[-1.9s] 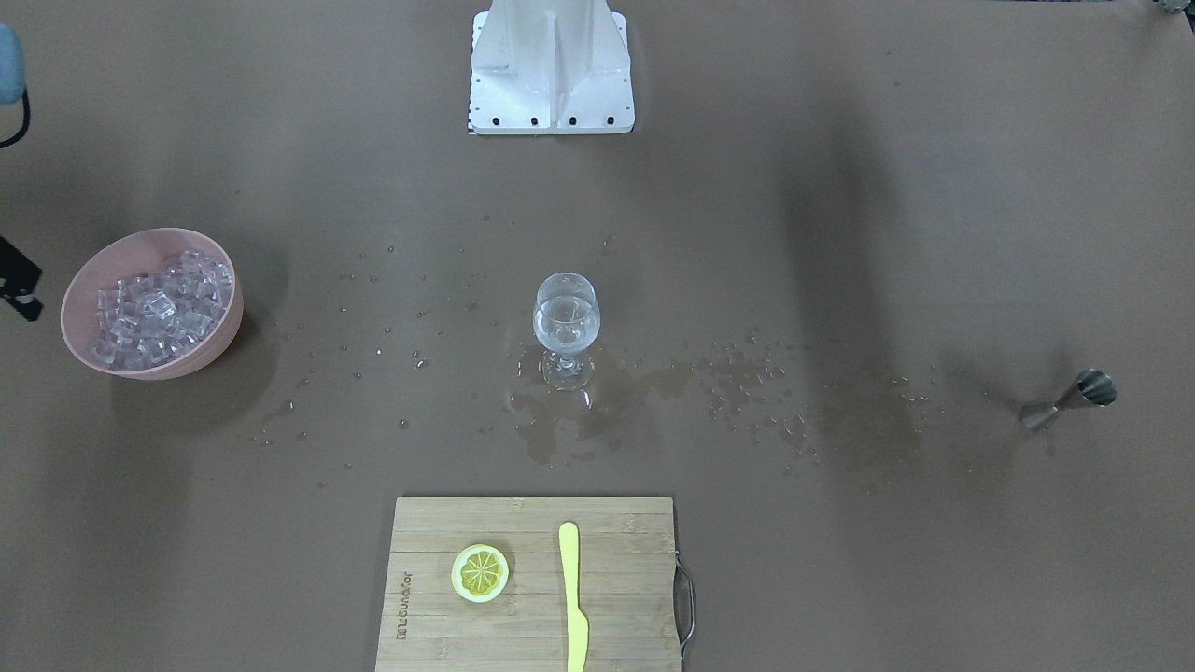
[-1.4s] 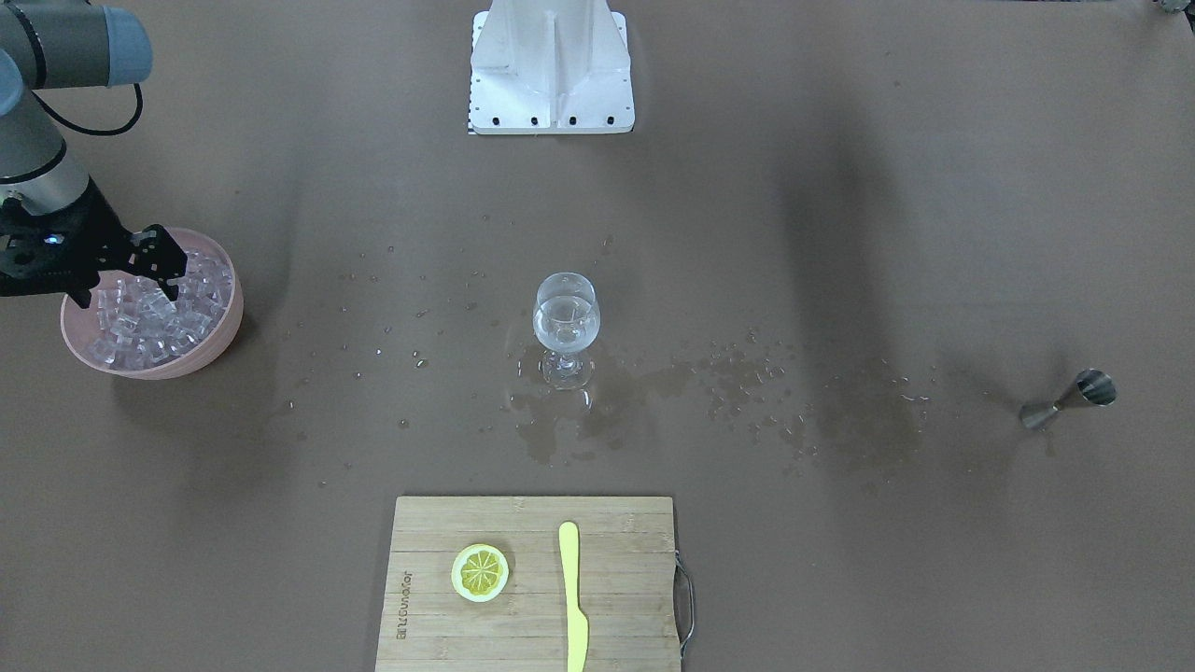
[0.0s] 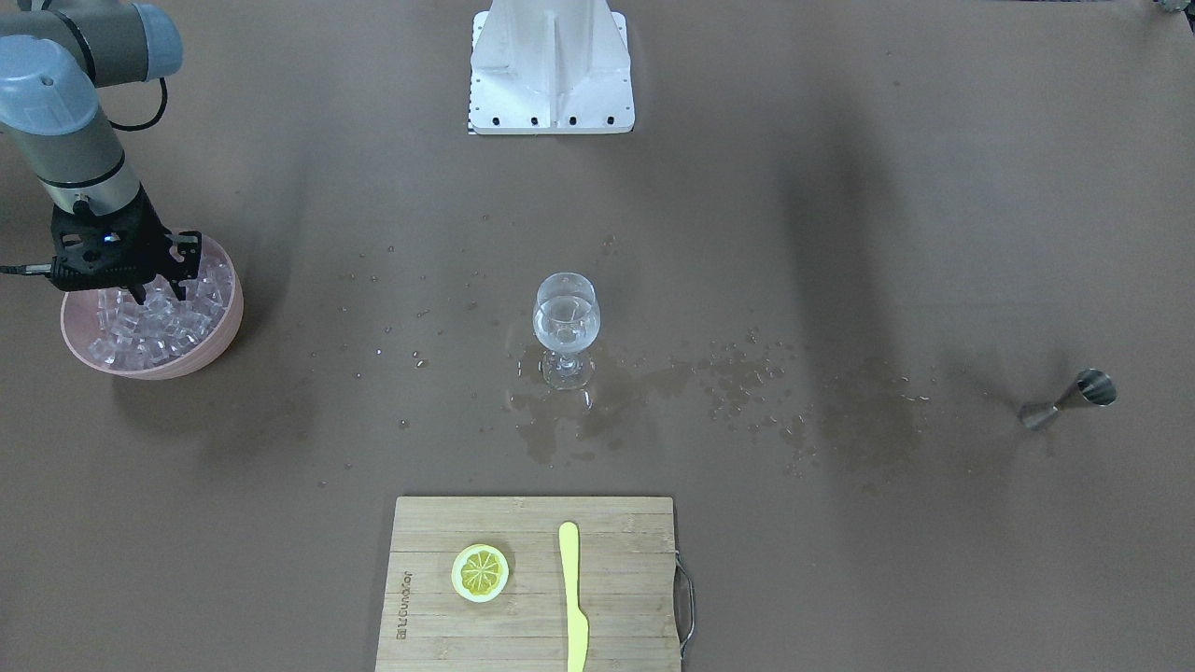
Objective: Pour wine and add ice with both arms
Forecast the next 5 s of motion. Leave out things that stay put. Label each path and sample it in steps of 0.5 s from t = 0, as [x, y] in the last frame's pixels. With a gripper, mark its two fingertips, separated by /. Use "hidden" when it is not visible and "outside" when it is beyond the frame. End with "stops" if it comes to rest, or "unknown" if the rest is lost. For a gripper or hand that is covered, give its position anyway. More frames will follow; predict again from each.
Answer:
clear ice cube: [157, 302] [157, 302] [157, 302] [157, 302] [157, 302] [157, 302] [172, 307] [260, 296] [418, 276] [541, 276] [551, 275]
robot's right gripper: [190, 295]/[155, 298] [195, 296]/[158, 301] [192, 298]/[154, 302] [188, 299]/[151, 304] [187, 300]/[152, 304] [182, 302]/[153, 305] [206, 306]/[175, 310] [298, 289]/[266, 293] [446, 267]/[415, 270] [575, 278]/[544, 278] [589, 295]/[559, 295]

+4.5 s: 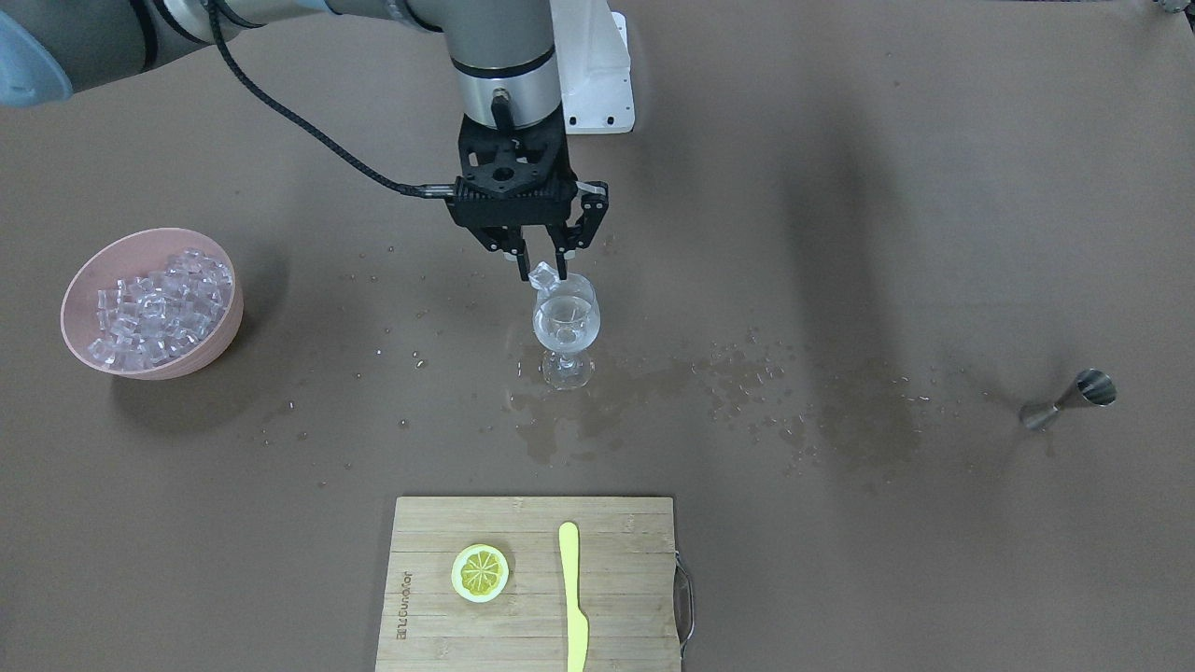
clear ice cube: [543, 276] [551, 275] [558, 274] [564, 278] [565, 298] [566, 317] stops
robot's right gripper: [576, 278]/[545, 279] [589, 295]/[559, 295] [582, 290]/[552, 289] [578, 268]/[549, 267] [579, 266]/[548, 265] [599, 263]/[526, 260] [574, 279]/[490, 276] [320, 331]/[223, 339] [11, 332]/outside outside outside

